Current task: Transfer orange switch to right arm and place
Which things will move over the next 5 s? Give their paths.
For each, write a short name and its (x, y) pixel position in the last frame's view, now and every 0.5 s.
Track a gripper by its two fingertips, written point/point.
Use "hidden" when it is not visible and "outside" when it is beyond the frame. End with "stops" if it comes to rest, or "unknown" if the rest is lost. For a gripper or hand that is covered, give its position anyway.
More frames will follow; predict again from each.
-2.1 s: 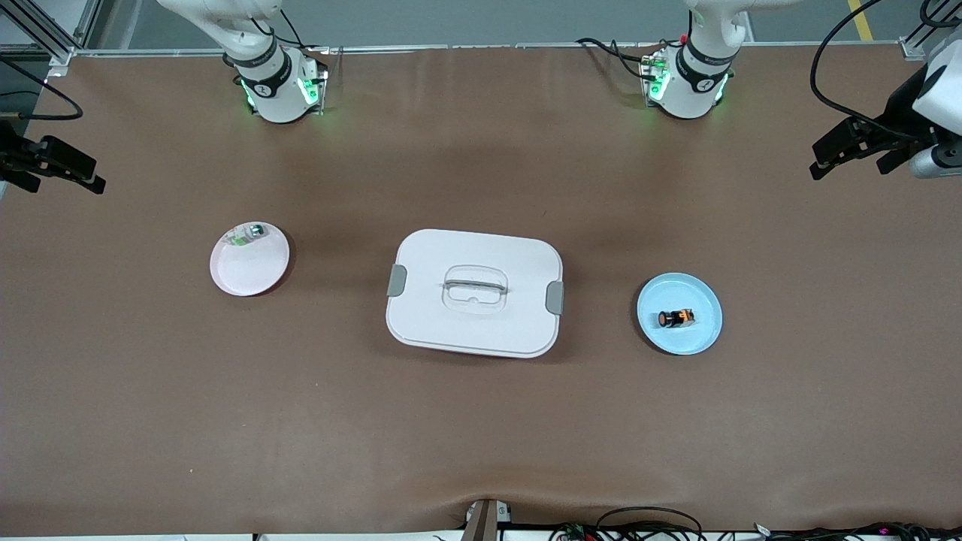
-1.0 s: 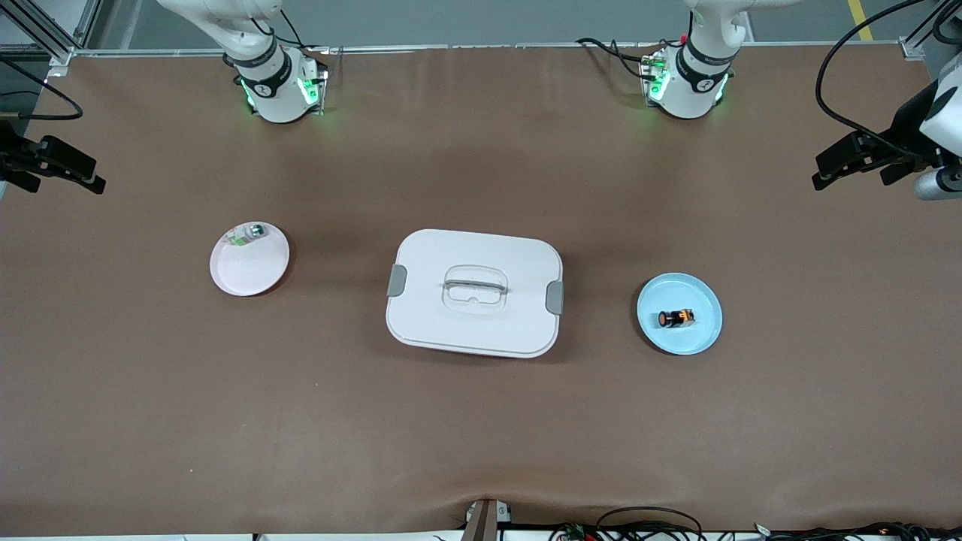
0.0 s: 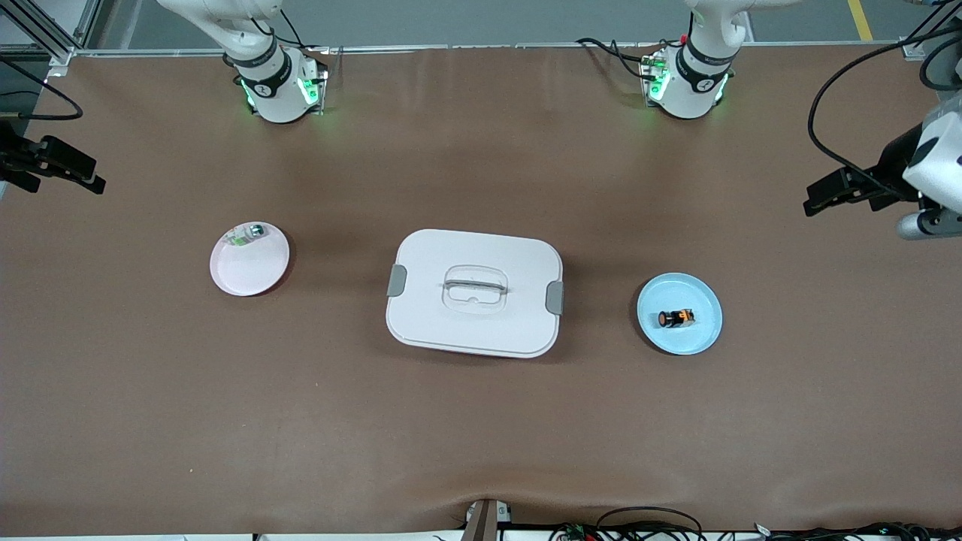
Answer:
robot's left gripper: (809, 210)/(870, 205) (793, 230)/(852, 230) (792, 243)/(848, 244) (763, 275)/(813, 275) (707, 297)/(752, 298) (678, 301)/(719, 304) (662, 314)/(702, 316) (662, 319)/(700, 319) (666, 320)/(703, 319) (664, 320)/(701, 319) (666, 322)/(694, 321)

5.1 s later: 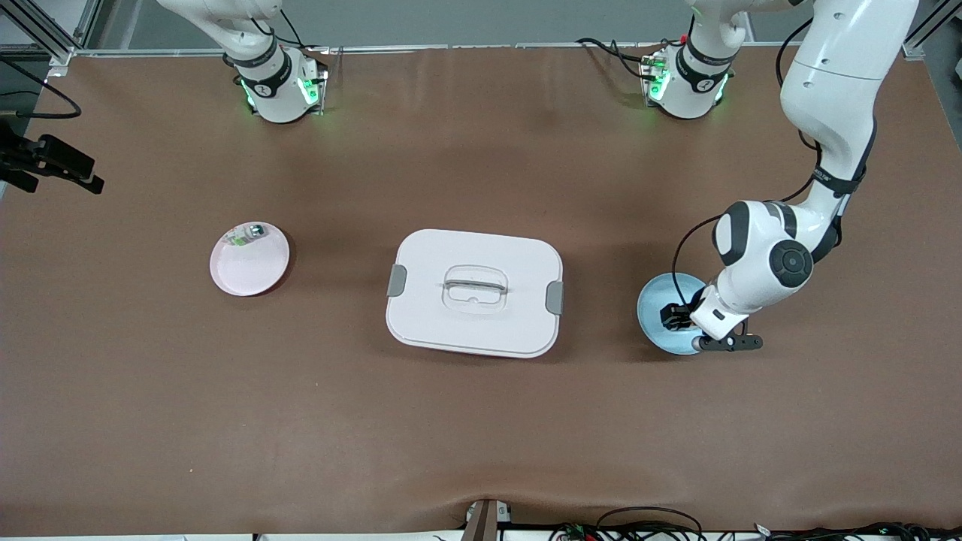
orange and black switch: (676, 319) (652, 310) (589, 280) (502, 248) (429, 225) (407, 218) (403, 214) stops
robot's left gripper: (667, 323)/(695, 323) (644, 316)/(675, 312) (583, 288)/(613, 276) (475, 245)/(502, 224) (414, 236)/(435, 210) (393, 232)/(408, 200) (391, 231)/(403, 197) stops
robot's right gripper: (38, 187)/(99, 188) (38, 187)/(99, 188) (41, 187)/(102, 187) (54, 190)/(115, 189) (108, 186)/(167, 178) (220, 166)/(277, 161) (305, 183)/(352, 179) (335, 190)/(372, 187) (351, 193)/(387, 189) (371, 199)/(409, 193) (376, 202)/(414, 196)

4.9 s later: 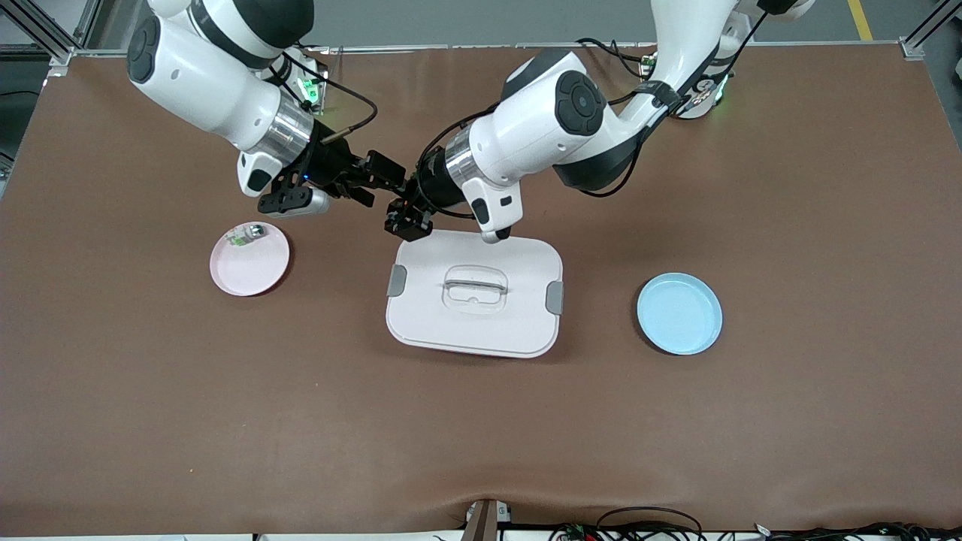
orange and black switch: (401, 210) (401, 210) (403, 212) (406, 214) (407, 215) (391, 223) (338, 226) (270, 238) (231, 251) (215, 262) (217, 264)
robot's left gripper: (389, 228)/(400, 194) (389, 228)/(400, 193) (390, 228)/(401, 193) (396, 232)/(406, 197) (395, 232)/(407, 195) (450, 257)/(463, 209) (572, 279)/(597, 237) (661, 281)/(701, 249) (734, 286)/(781, 260) (756, 282)/(805, 258) (788, 269)/(846, 257)
robot's right gripper: (374, 202)/(412, 196) (381, 202)/(419, 197) (399, 204)/(419, 201) (406, 208)/(423, 205) (407, 208)/(424, 205) (405, 205)/(422, 202) (324, 217)/(344, 208) (238, 235)/(256, 221) (210, 253)/(225, 236) (191, 272)/(202, 255) (200, 271)/(208, 254)

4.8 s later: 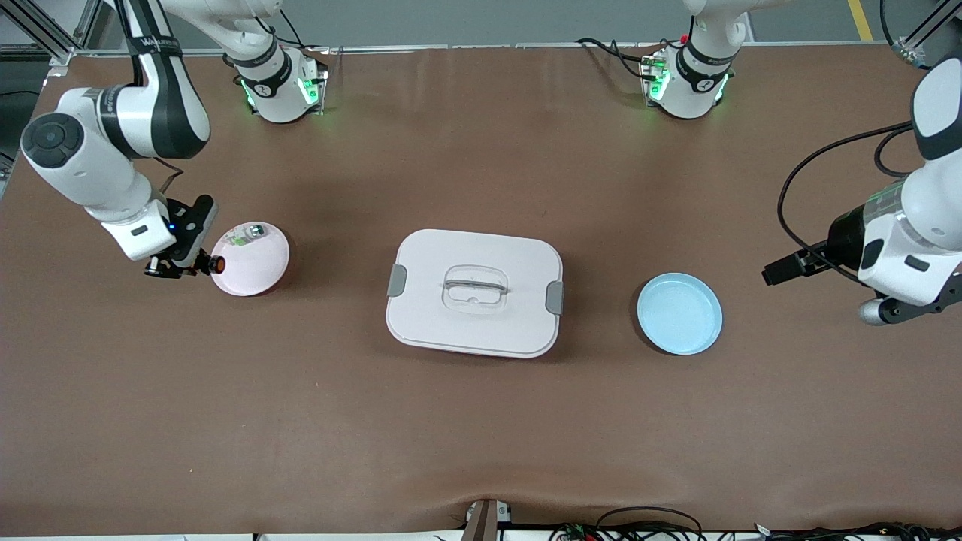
orange and black switch: (209, 264) (228, 264) (232, 270) (241, 272) (248, 270) stops
robot's left gripper: (769, 278)/(821, 260) (799, 247)/(861, 239) (812, 219)/(877, 216) (823, 225)/(887, 222) (828, 201)/(893, 199) (828, 193)/(894, 192) (821, 168)/(887, 166) (804, 165)/(871, 166) (818, 166)/(885, 166) (833, 167)/(900, 164) (834, 167)/(901, 164)
robot's right gripper: (190, 272)/(199, 255) (212, 272)/(219, 255) (219, 278)/(224, 262) (228, 282)/(233, 266) (237, 277)/(241, 262) (239, 277)/(243, 261) (228, 291)/(240, 256) (219, 298)/(231, 262) (200, 283)/(226, 250) (181, 269)/(222, 254) (169, 259)/(212, 261)

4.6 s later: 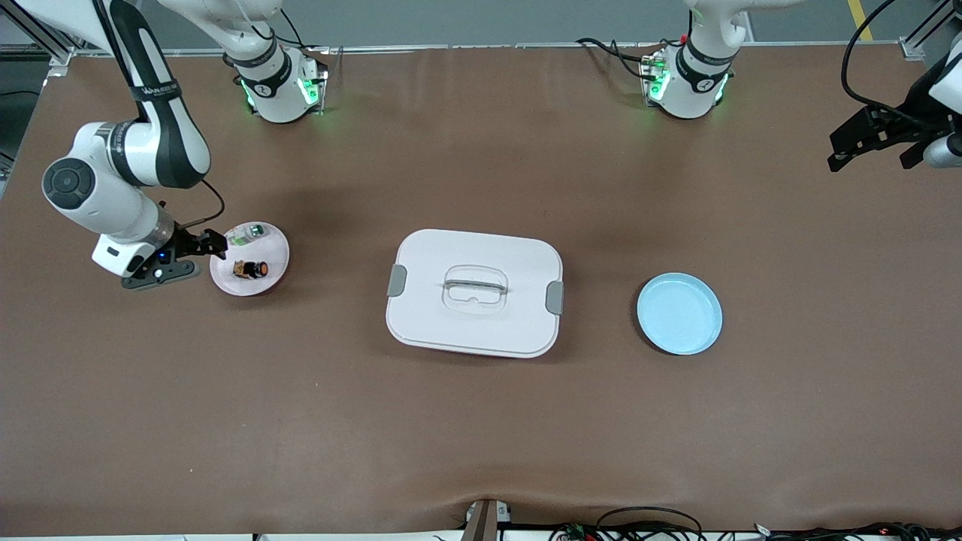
robot's left gripper: (833, 167)/(900, 164) (834, 167)/(901, 164) (841, 169)/(908, 165) (842, 170)/(909, 166) (845, 170)/(913, 166) (848, 172)/(915, 167) stops
robot's right gripper: (177, 266)/(219, 256) (166, 257)/(209, 260) (142, 250)/(189, 254) (106, 238)/(159, 243) (73, 225)/(131, 230) (62, 221)/(121, 227) (58, 221)/(117, 227) (55, 221)/(114, 227) (37, 192)/(99, 198) stops

